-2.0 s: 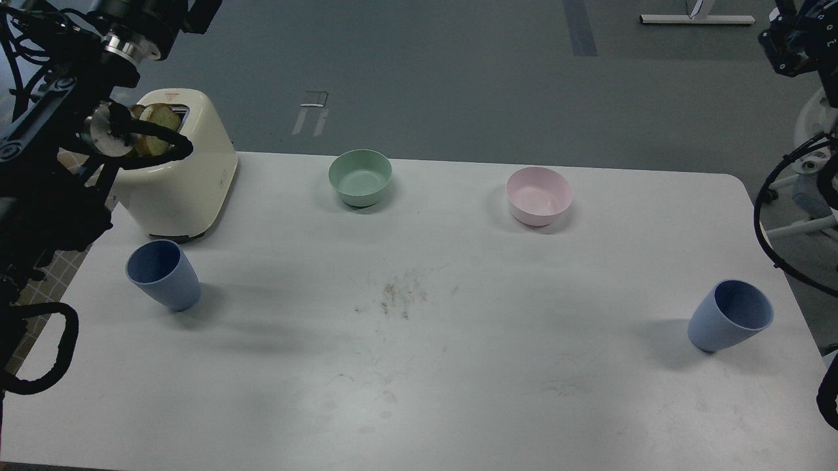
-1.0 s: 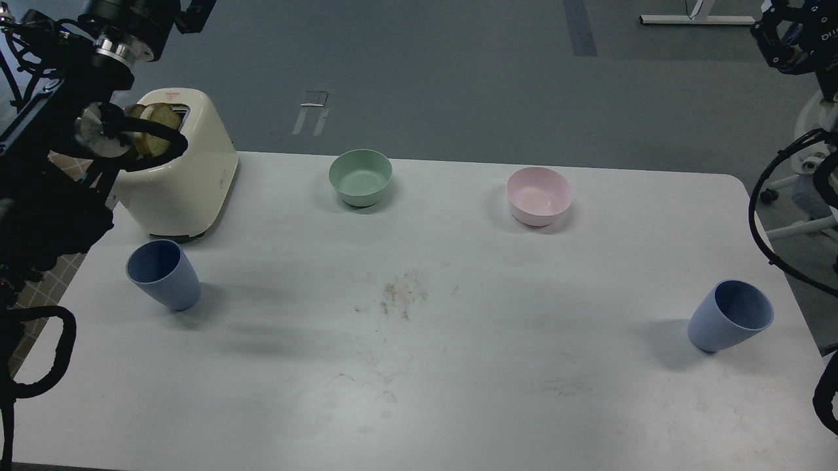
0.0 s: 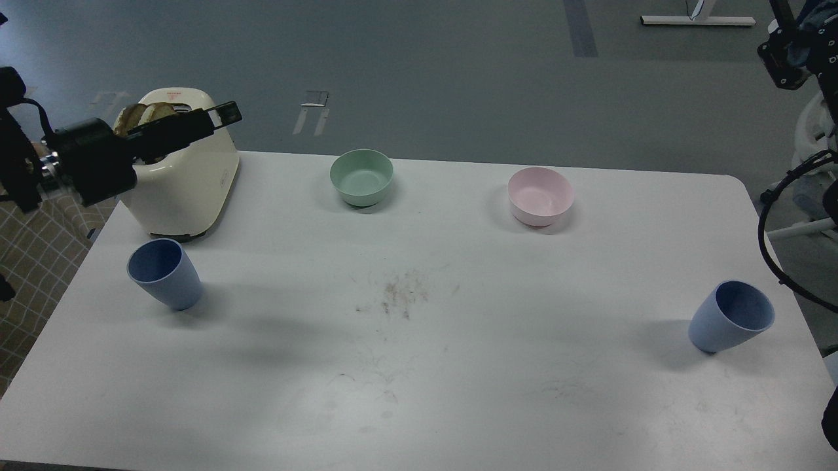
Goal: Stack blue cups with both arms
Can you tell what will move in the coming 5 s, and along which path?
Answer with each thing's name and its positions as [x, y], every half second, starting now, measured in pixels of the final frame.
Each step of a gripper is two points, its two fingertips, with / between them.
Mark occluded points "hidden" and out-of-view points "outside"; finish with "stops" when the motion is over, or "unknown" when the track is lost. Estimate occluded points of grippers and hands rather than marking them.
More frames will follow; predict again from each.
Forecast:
blue cup: [164, 275] [164, 275] [164, 275] [170, 267] [181, 251] [218, 221] [373, 220] [424, 259] stops
robot's left gripper: [236, 101]/[214, 112] [175, 196]/[137, 183] [150, 232]/[114, 224] [158, 249]/[128, 244] [149, 247]/[149, 247] [192, 188]/[192, 188] [380, 201]/[380, 201] [422, 232]/[422, 232] [430, 245]/[415, 224] [440, 216]/[411, 185] outside
robot's right gripper: outside outside outside outside/[811, 3] outside/[811, 9] outside/[827, 17] outside outside outside outside outside

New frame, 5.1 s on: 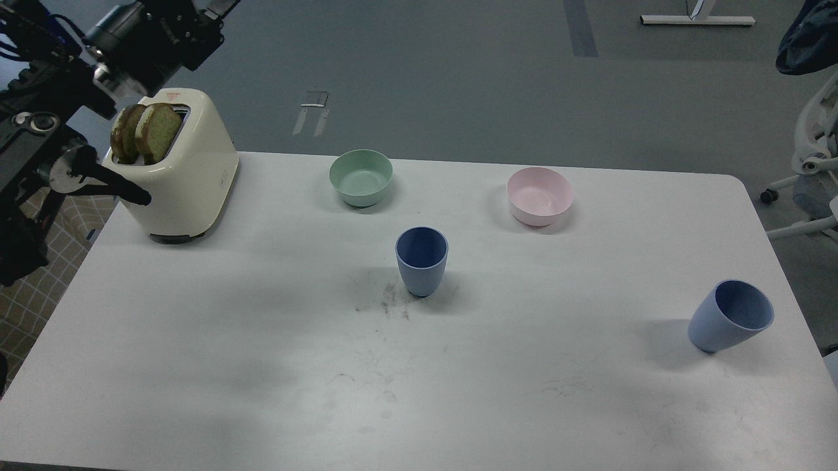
blue cup: [729, 315] [729, 315] [729, 315] [729, 315] [728, 314] [727, 300] [687, 238] [552, 134] [425, 183] [431, 207] [432, 215]
robot's left gripper: outside outside/[137, 6] outside/[148, 8] outside/[151, 8] outside/[151, 10] outside/[152, 11] outside/[149, 9] outside/[146, 5] outside stops
robot's right gripper: outside [782, 132]/[819, 152] [714, 262]/[758, 267] [729, 280]/[770, 283] [753, 302]/[770, 303] [757, 300]/[757, 300] [760, 229]/[760, 229] [588, 115]/[588, 115] [437, 159]/[437, 159] [447, 182]/[447, 182] [446, 191]/[446, 191]

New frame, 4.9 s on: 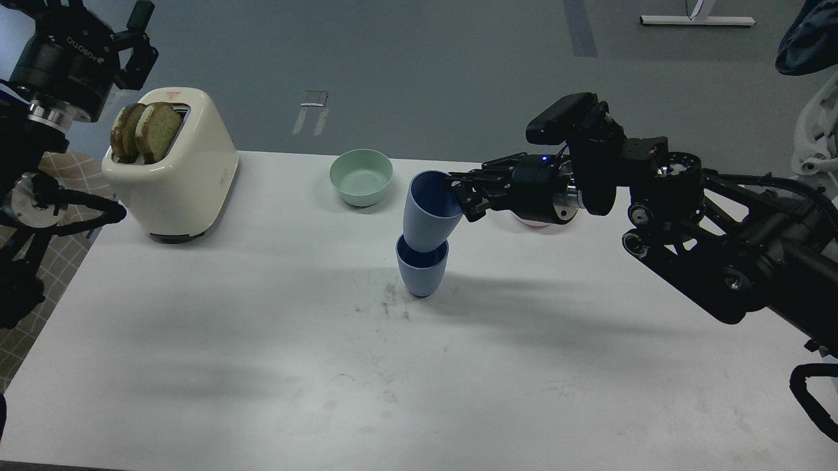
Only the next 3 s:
blue cup: [432, 211] [431, 229] [429, 235] [423, 246] stops
robot's right gripper: [448, 186]/[448, 186] [445, 202]/[445, 202] [440, 206]/[449, 199] [428, 207]/[468, 177] outside outside outside

